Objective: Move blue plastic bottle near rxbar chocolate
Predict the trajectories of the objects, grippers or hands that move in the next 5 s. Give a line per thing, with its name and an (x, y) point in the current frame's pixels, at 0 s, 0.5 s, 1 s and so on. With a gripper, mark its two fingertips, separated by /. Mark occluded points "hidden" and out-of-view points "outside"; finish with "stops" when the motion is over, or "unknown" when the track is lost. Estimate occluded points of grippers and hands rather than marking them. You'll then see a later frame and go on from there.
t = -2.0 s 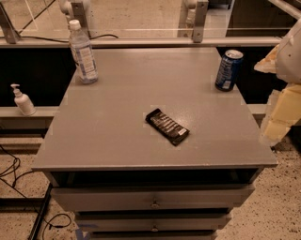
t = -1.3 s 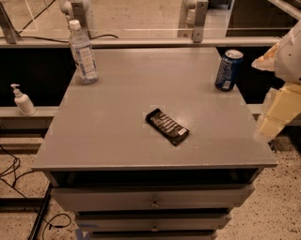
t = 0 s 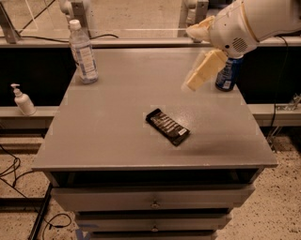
clear plastic bottle with blue and white label: (83, 54) (83, 54) (83, 54) (83, 54) (83, 54) (83, 54) (83, 54) (83, 54) (84, 55) (99, 44) (116, 36)
robot gripper: (186, 89)/(187, 31) (185, 89)/(187, 31) (166, 77)/(177, 24) (138, 64)/(154, 17) (109, 60)/(125, 18) (85, 58)/(101, 20) (69, 59)/(85, 25) (65, 55)/(78, 30) (67, 51)/(77, 36) (82, 39)/(92, 24) (100, 31)/(110, 15)

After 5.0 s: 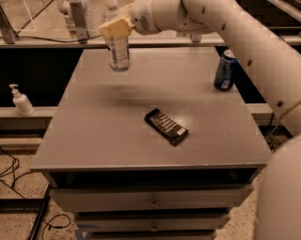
clear plastic bottle with blue and white label: (116, 36) (131, 58) (142, 72) (152, 80) (155, 82) (154, 82) (154, 82) (154, 82) (151, 80) (140, 79) (114, 79)
robot gripper: (100, 31)/(110, 15) (115, 54)/(124, 37) (127, 69)/(136, 52) (139, 77)/(147, 60) (142, 80)/(151, 62) (142, 80)/(150, 62) (142, 80)/(150, 62) (142, 80)/(150, 62) (138, 80)/(147, 56) (131, 79)/(141, 43) (123, 77)/(134, 24)

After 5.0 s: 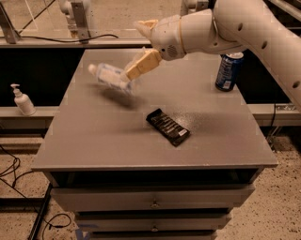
clear plastic bottle with blue and white label: (114, 79) (109, 86) (107, 89) (107, 89) (107, 90) (107, 90) (107, 90) (109, 90) (116, 90) (124, 90) (135, 92)
robot gripper: (123, 77)/(134, 24) (122, 77)/(132, 22) (117, 79)/(128, 29) (110, 83)/(123, 39) (103, 87)/(118, 49) (98, 90)/(114, 57) (93, 95)/(106, 67) (98, 94)/(105, 78) (106, 94)/(113, 78) (117, 95)/(122, 79) (129, 96)/(133, 80)

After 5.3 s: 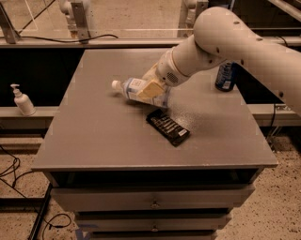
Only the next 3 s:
robot gripper: (138, 97)/(141, 80) (138, 100)/(141, 82) (138, 102)/(141, 83) (139, 109)/(145, 78) (147, 105)/(159, 62) (162, 89)/(183, 39) (186, 53)/(224, 5)

